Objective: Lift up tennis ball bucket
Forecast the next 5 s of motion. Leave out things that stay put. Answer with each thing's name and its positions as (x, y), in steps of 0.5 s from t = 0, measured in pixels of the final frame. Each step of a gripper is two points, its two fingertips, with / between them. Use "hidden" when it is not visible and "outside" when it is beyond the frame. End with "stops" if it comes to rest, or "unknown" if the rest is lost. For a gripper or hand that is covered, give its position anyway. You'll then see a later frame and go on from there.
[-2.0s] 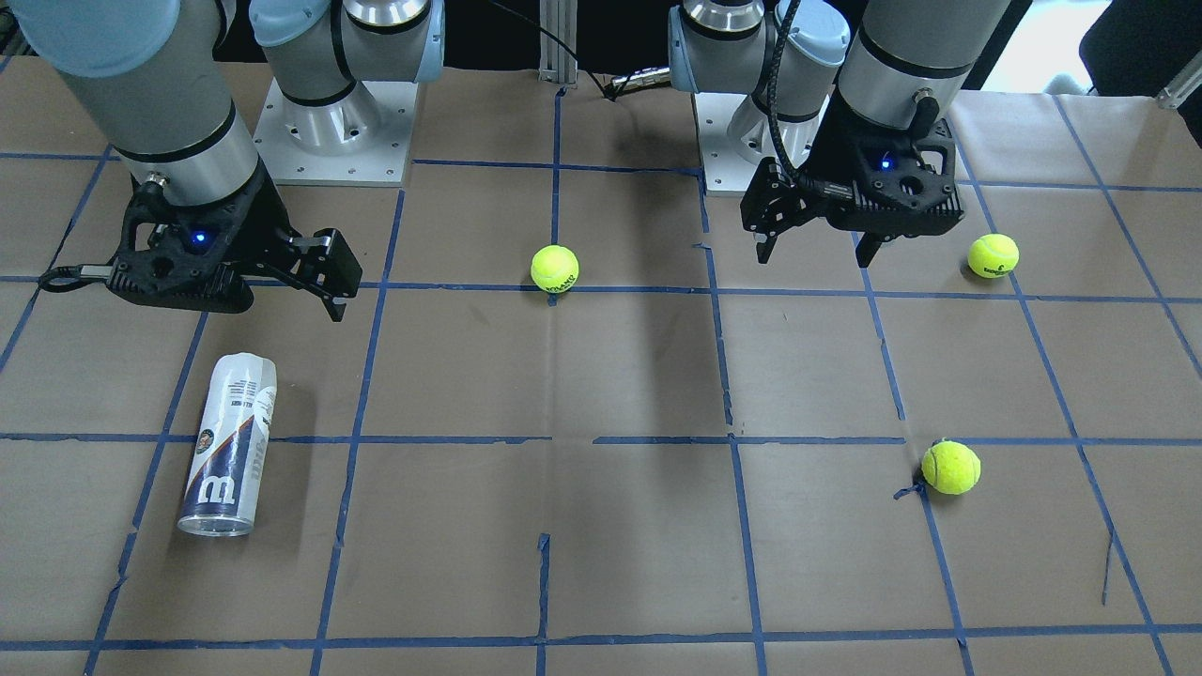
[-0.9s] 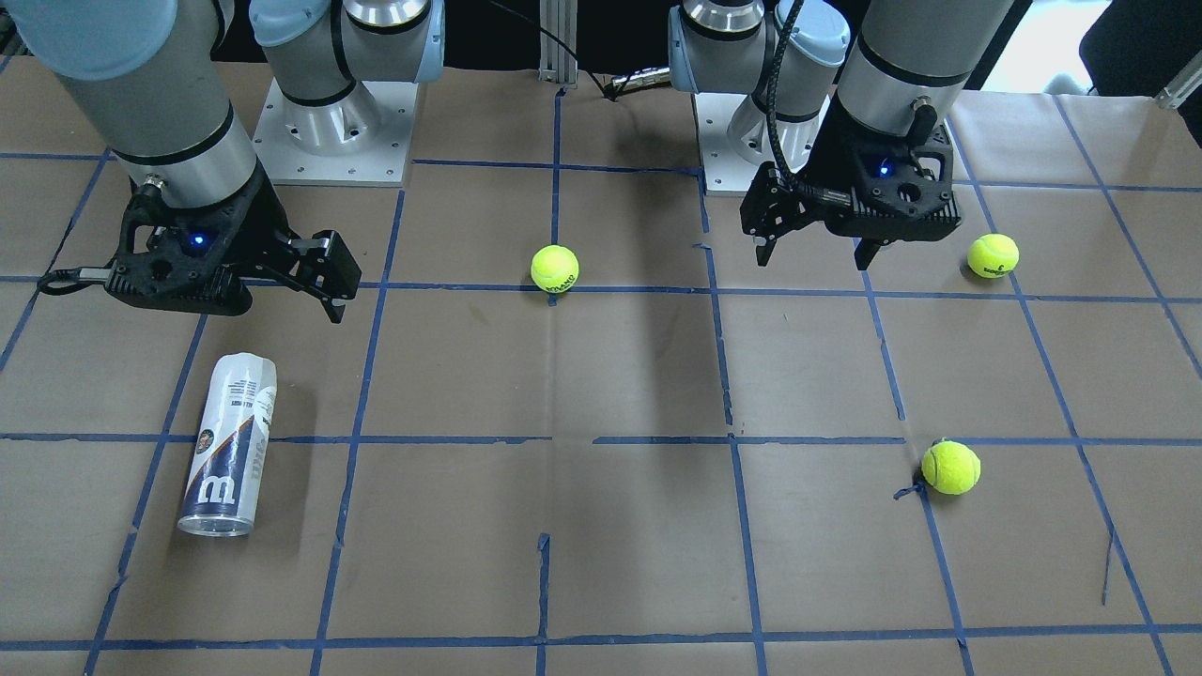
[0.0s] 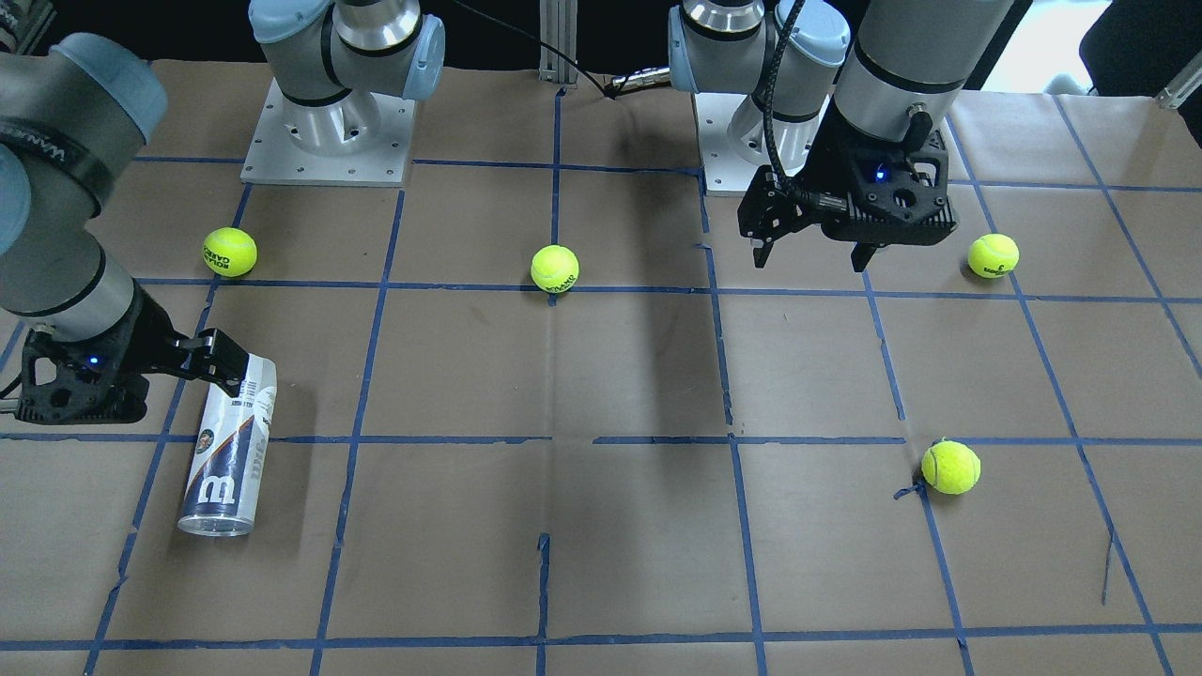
white and blue tennis ball can: (229, 445) (229, 445) (229, 445) (229, 446) (228, 453) (296, 472) (409, 496) (449, 503) (489, 511) (523, 516) (536, 515)
robot's right gripper: (235, 409)/(151, 412) (252, 438)/(174, 442) (264, 443)/(189, 449) (274, 441)/(202, 447) (264, 444)/(213, 449) (306, 461)/(257, 480) (454, 473)/(425, 514) (514, 490)/(506, 537) (527, 494)/(523, 543) (532, 492)/(529, 547) (547, 490)/(547, 545)

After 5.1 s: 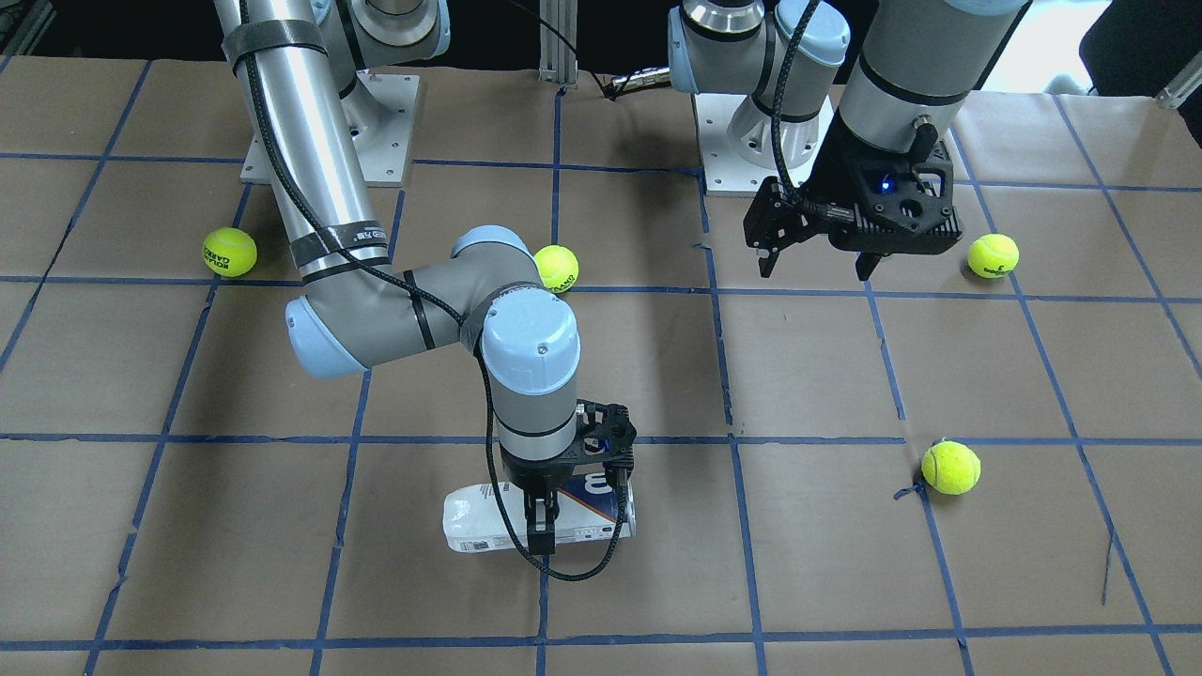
robot's left gripper: (856, 274)/(767, 272) (861, 273)/(772, 271) (878, 273)/(790, 272) (877, 272)/(789, 271) (879, 269)/(791, 269) (881, 259)/(794, 260) (876, 288)/(789, 288) (816, 386)/(739, 382) (726, 470)/(663, 463) (661, 503)/(607, 491) (618, 507)/(592, 501)
robot's right gripper: (549, 488)/(550, 548) (553, 487)/(554, 554) (520, 487)/(499, 559) (402, 463)/(334, 535) (327, 382)/(227, 435) (305, 304)/(200, 324) (313, 287)/(213, 293) (306, 288)/(204, 292) (311, 287)/(211, 291) (316, 285)/(217, 287) (318, 286)/(221, 284)

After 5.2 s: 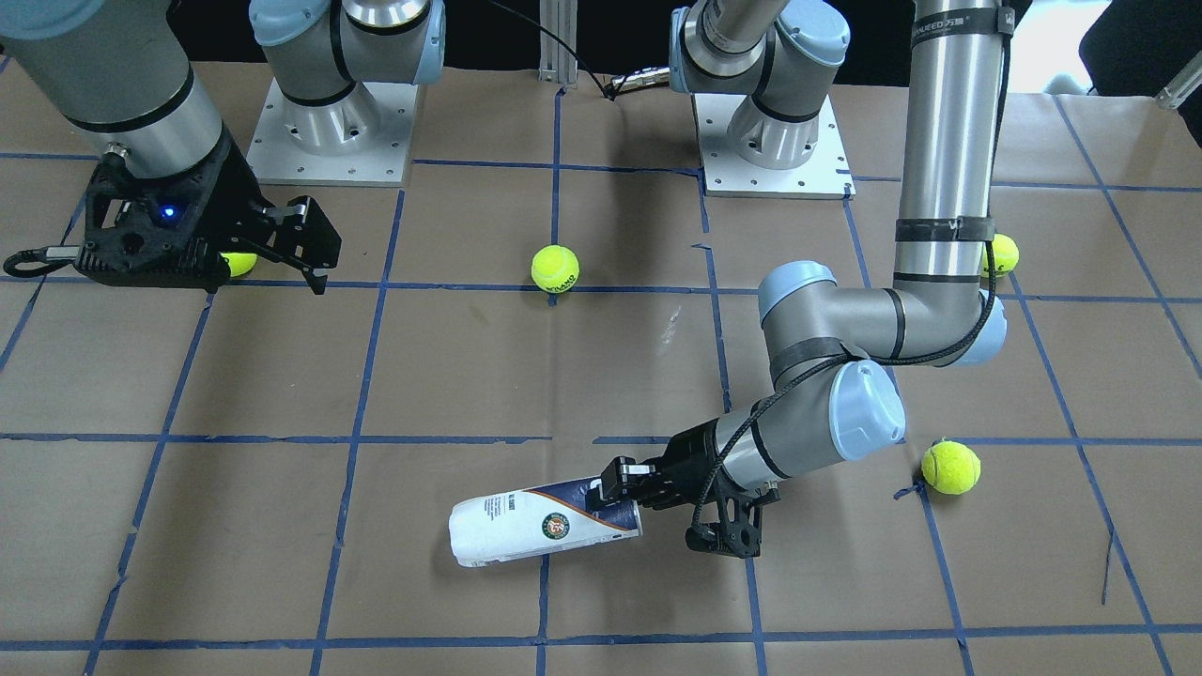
white and blue tennis ball can: (545, 522) (597, 510) (653, 499) (704, 496) (682, 510) (676, 501) stops
robot's left gripper: (606, 502)/(587, 499) (584, 473)/(580, 472) (661, 455)/(656, 454) (685, 462)/(681, 461) (655, 471)/(650, 469) (665, 476)/(632, 468) (713, 429)/(625, 409) (799, 339)/(707, 327) (828, 298)/(737, 292) stops

